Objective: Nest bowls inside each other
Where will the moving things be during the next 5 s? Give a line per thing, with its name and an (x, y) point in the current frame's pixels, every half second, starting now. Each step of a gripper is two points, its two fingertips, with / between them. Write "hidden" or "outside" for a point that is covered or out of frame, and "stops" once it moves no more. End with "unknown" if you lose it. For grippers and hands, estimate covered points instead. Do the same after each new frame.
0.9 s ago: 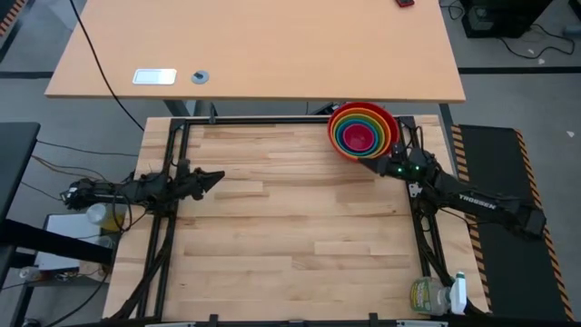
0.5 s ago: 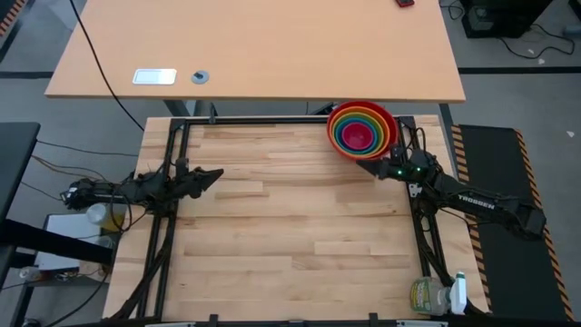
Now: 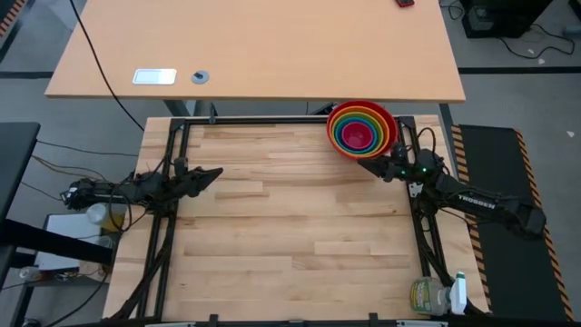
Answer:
robot's right gripper: (358, 161)/(357, 160) (356, 171)/(356, 169) (354, 187)/(354, 187) (353, 195)/(353, 195) (358, 191)/(358, 191) (361, 186)/(361, 185) stops

